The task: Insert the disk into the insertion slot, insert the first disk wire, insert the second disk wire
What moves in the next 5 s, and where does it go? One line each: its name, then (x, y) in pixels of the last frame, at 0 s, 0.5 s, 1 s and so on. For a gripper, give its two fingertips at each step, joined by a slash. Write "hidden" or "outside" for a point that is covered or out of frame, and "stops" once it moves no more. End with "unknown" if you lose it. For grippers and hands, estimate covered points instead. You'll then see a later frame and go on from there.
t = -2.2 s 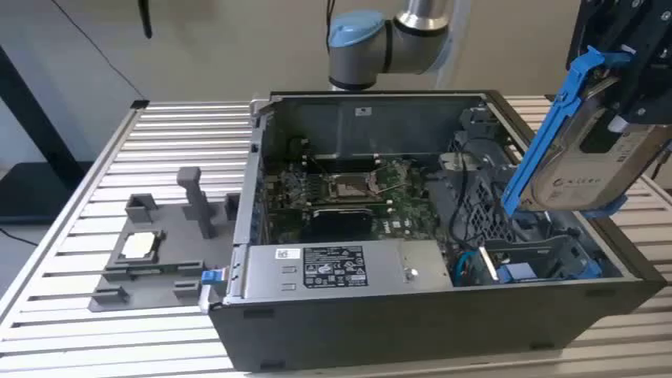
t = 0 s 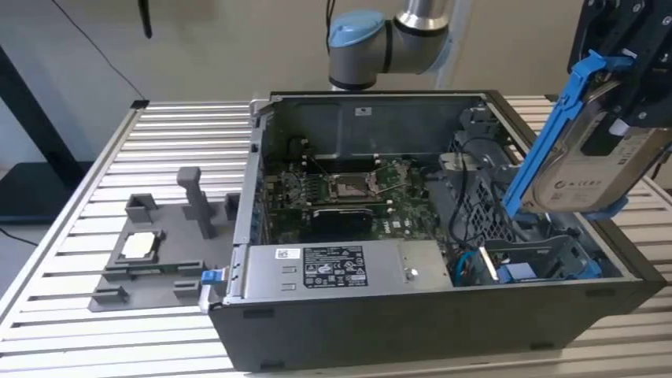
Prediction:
hard disk in blue caddy: (602, 145) (603, 146) (603, 149) (602, 154) (600, 157) (599, 159) (598, 162) (594, 167) (591, 171) (588, 174) (586, 176)
gripper: (577, 134)/(593, 150) (577, 136)/(593, 152) (578, 138)/(593, 155) (577, 142)/(593, 159) (575, 148)/(590, 164) (574, 149)/(589, 166) (573, 151)/(588, 168) (570, 156)/(585, 173) (568, 160)/(582, 177) (566, 164)/(580, 180) (564, 167)/(578, 184)

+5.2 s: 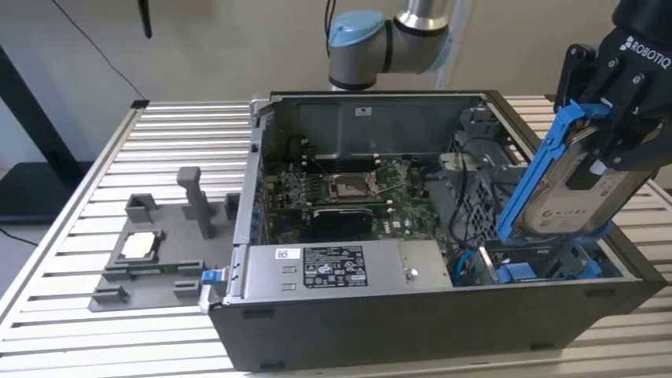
hard disk in blue caddy: (585, 177) (583, 181) (581, 184) (579, 187) (577, 190) (574, 194) (572, 197) (570, 200) (568, 204) (566, 207) (564, 210)
gripper: (563, 168)/(577, 185) (562, 171)/(576, 188) (561, 175)/(574, 191) (559, 178)/(572, 195) (557, 182)/(570, 198) (555, 185)/(568, 202) (553, 189)/(565, 206) (551, 193)/(563, 209) (548, 197)/(561, 213) (546, 201)/(558, 217) (544, 204)/(555, 221)

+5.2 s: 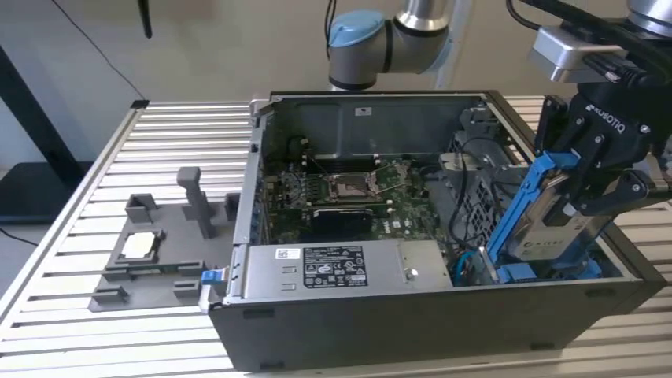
hard disk in blue caddy: (563, 211) (561, 214) (559, 217) (557, 219) (553, 227) (547, 237) (541, 248) (528, 270) (523, 278) stops
gripper: (543, 206)/(554, 223) (541, 209)/(552, 226) (538, 214)/(549, 230) (537, 215)/(548, 232) (535, 217)/(546, 233) (535, 217)/(546, 234) (534, 214)/(548, 237) (531, 207)/(554, 242) (531, 206)/(554, 242) (534, 200)/(558, 236) (536, 192)/(561, 227)

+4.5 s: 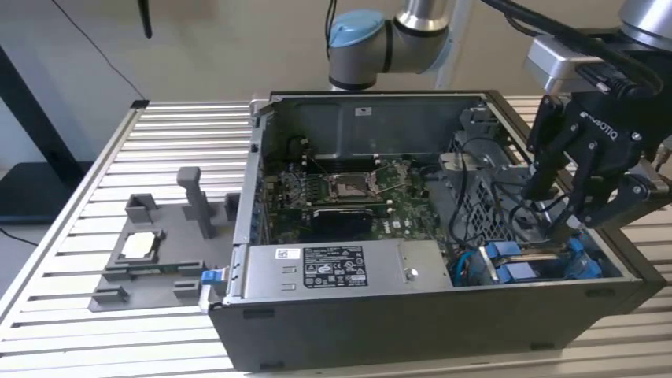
gripper: (534, 200)/(558, 236) (536, 192)/(561, 227) (535, 188)/(559, 223) (535, 186)/(559, 220) (538, 184)/(562, 218) (541, 184)/(565, 217) (539, 182)/(563, 215) stops

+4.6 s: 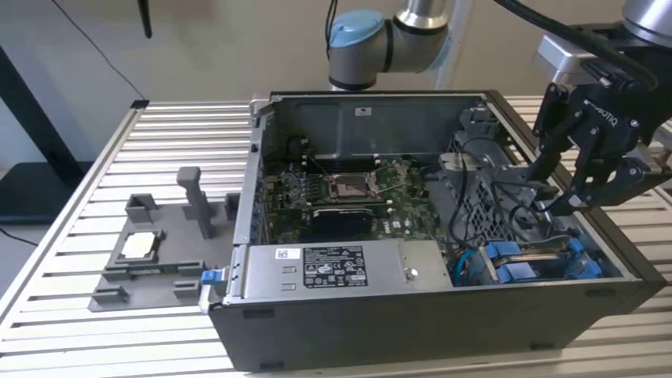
gripper: (539, 180)/(561, 213) (539, 181)/(561, 213) (540, 184)/(558, 211) (543, 184)/(558, 206) (544, 183)/(559, 206) (545, 186)/(556, 202) stops

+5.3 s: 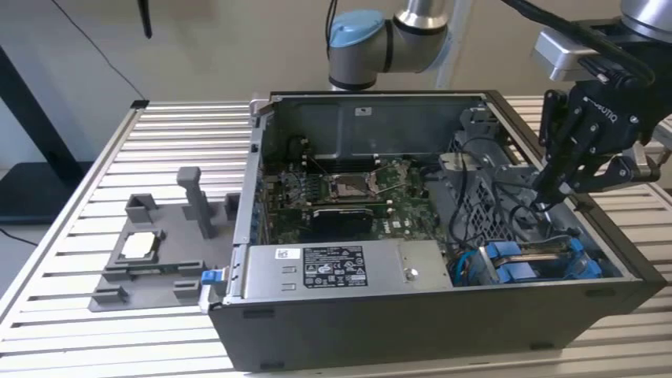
gripper: (545, 190)/(553, 202) (545, 190)/(553, 202) (547, 193)/(551, 199) (547, 193)/(551, 199) (547, 194)/(551, 200) (547, 196)/(551, 202) (547, 199)/(551, 205) (547, 203)/(551, 210) (548, 207)/(553, 213) (550, 211)/(554, 217) (553, 214)/(557, 220)

